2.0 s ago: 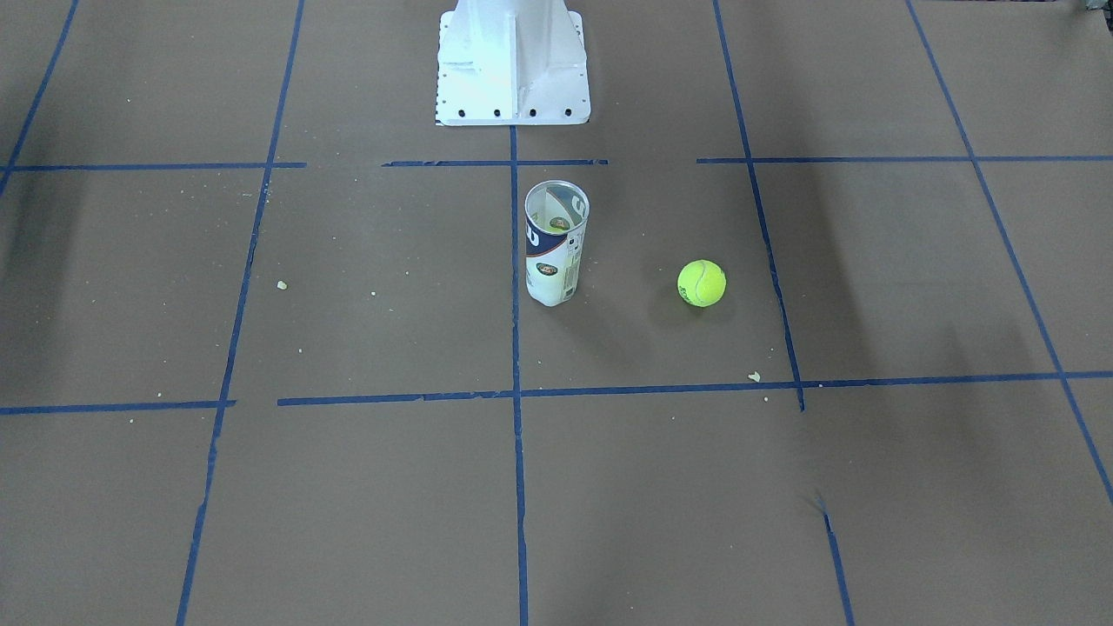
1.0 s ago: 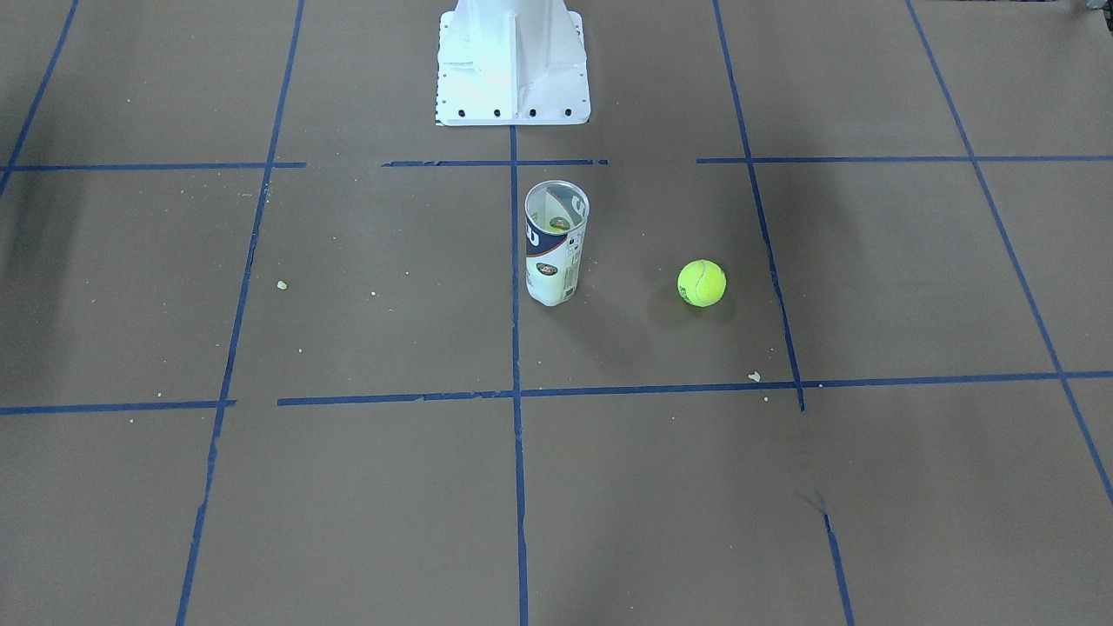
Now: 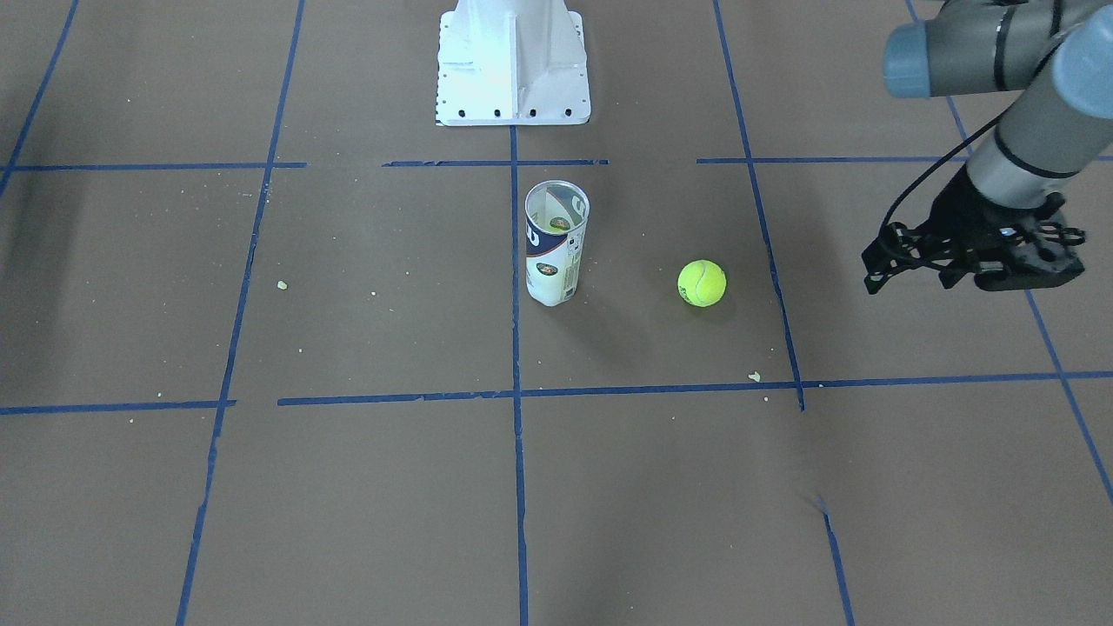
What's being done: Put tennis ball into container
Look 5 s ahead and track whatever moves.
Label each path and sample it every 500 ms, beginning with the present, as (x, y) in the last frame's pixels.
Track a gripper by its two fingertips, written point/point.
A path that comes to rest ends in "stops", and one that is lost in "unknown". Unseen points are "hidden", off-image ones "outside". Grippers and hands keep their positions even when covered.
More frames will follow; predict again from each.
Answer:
yellow-green tennis ball: (701, 283) (701, 283) (701, 283) (701, 283) (701, 283) (701, 283) (701, 283) (693, 241) (685, 190) (675, 144) (638, 160)
robot's left gripper: (941, 284)/(872, 289) (851, 281)/(787, 292) (780, 277)/(719, 284) (752, 287)/(694, 292) (738, 281)/(681, 284) (736, 280)/(680, 284) (732, 281)/(677, 284) (717, 279)/(678, 280) (744, 220)/(704, 223) (689, 143)/(644, 146) (600, 174)/(555, 177)

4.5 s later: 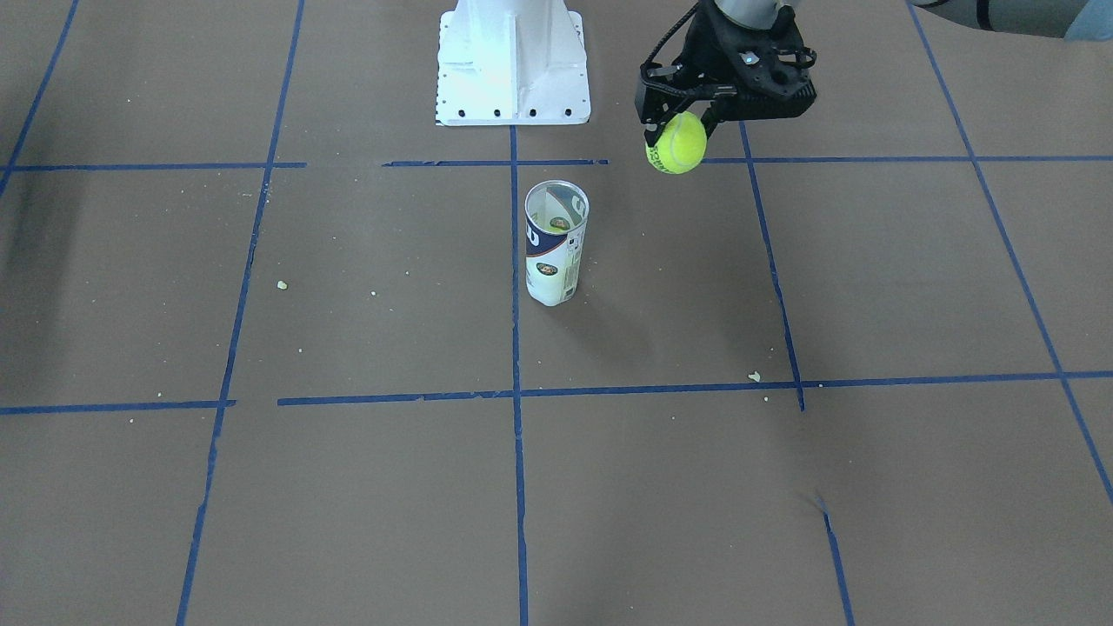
yellow-green tennis ball: (676, 143) (640, 160) (603, 177) (566, 193) (559, 207) (555, 220) stops
robot's left gripper: (696, 143)/(651, 145) (602, 173)/(557, 176) (587, 178)/(541, 179) (589, 186)/(533, 186) (603, 180)/(531, 179) (689, 187)/(618, 189) (888, 237)/(816, 237) outside/(1060, 233) outside outside outside

